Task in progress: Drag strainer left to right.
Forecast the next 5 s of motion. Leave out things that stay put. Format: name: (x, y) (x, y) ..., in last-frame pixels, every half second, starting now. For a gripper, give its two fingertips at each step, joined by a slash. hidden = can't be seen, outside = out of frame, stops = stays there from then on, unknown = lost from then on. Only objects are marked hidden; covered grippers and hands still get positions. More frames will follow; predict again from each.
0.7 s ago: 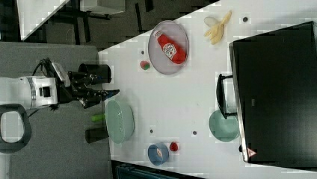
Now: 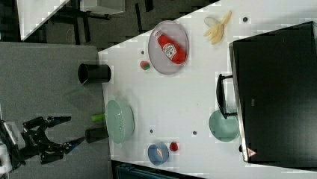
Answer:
black robot gripper: (71, 118)/(85, 138) (90, 115)/(99, 134) (109, 113)/(114, 131) (126, 111)/(128, 127) (134, 109)/(136, 126) (142, 107)/(143, 124) (150, 106)/(151, 122) (162, 102)/(163, 120) (174, 97)/(175, 116) (188, 94)/(188, 114) (198, 93)/(200, 113)

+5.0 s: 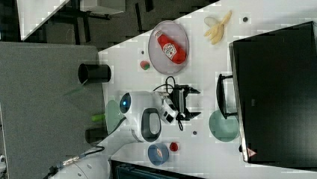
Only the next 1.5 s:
black robot gripper: (200, 92)/(201, 113) (178, 94)/(181, 116) (155, 96)/(161, 118) (133, 98)/(141, 121)

